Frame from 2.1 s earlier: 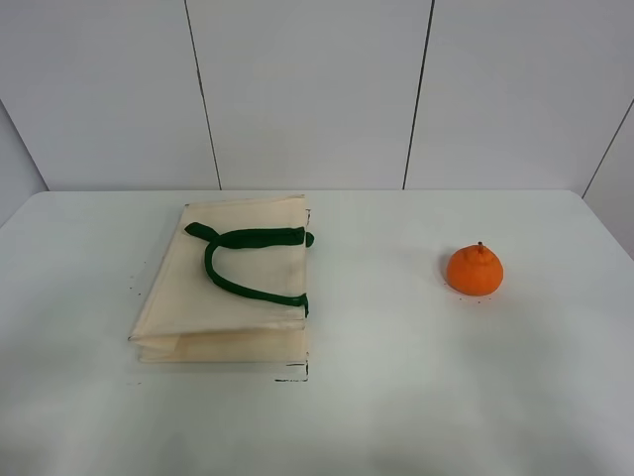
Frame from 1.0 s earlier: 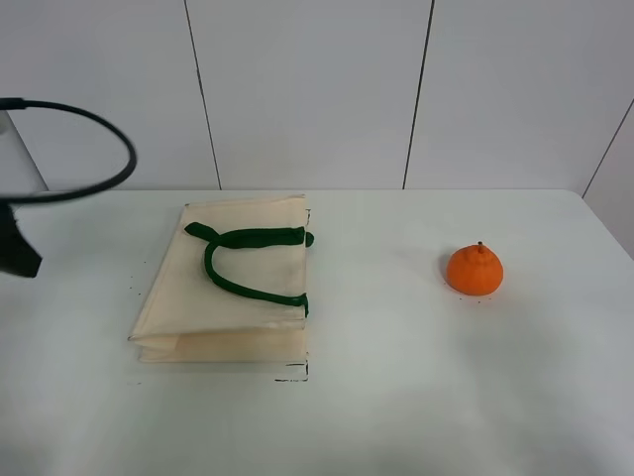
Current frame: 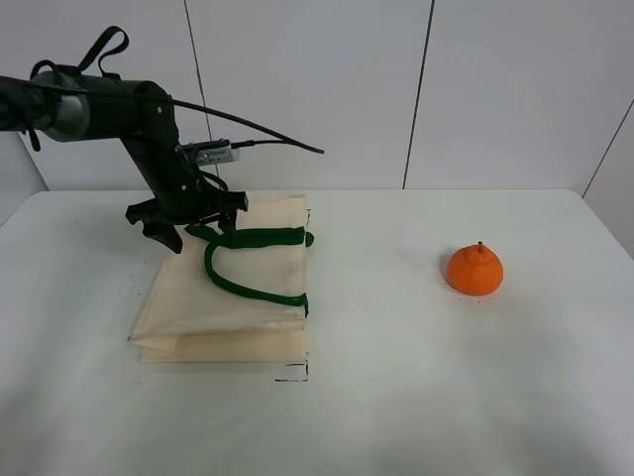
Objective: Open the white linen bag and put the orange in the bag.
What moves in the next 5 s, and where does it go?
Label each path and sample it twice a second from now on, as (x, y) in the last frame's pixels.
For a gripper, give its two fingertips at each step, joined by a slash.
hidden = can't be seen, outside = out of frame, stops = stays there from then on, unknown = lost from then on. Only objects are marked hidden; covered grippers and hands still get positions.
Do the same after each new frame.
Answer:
white linen bag with green handles: (228, 281) (228, 281) (228, 281) (228, 275) (220, 260) (223, 255) stops
orange: (474, 270) (474, 270) (474, 270) (474, 270) (474, 270) (474, 270) (474, 270) (475, 271) (461, 231) (423, 130) (283, 160)
left gripper: (178, 253)/(231, 241) (194, 274)/(232, 270) (211, 284)/(218, 281) (187, 159)/(195, 158) (161, 93)/(170, 94) (152, 73)/(162, 73) stops
right gripper: outside outside outside outside outside (538, 283)/(569, 283) (479, 258)/(542, 251) (460, 266)/(507, 258) (447, 234)/(486, 221) (412, 131)/(454, 115) (274, 159)/(316, 139)

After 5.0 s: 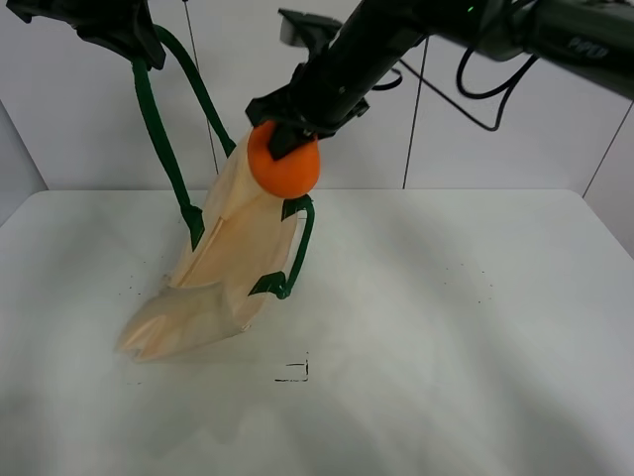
orange: (283, 160) (244, 231) (235, 266) (214, 279) stops
right gripper: (274, 159)/(316, 139) (235, 228)/(271, 212) (234, 239)/(289, 224) (313, 240)/(366, 221) (406, 211)/(459, 202) (454, 199)/(511, 195) (512, 232)/(573, 229) (598, 331)/(632, 329) (632, 385)/(632, 385) outside outside

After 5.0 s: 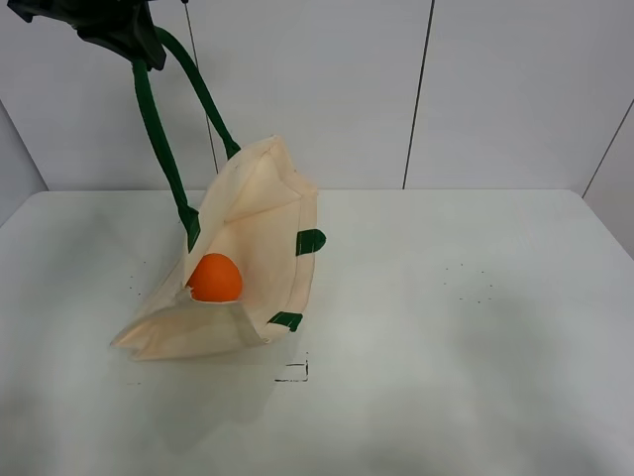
white linen bag with green handles: (232, 261) (236, 275) (237, 287) stops
left gripper: (152, 69)/(162, 69) (178, 114)/(187, 115) (219, 204)/(232, 205) (203, 225)/(246, 226) (164, 209)/(213, 215) (102, 215)/(156, 216) (39, 237)/(96, 235) (0, 289)/(46, 286) outside outside outside

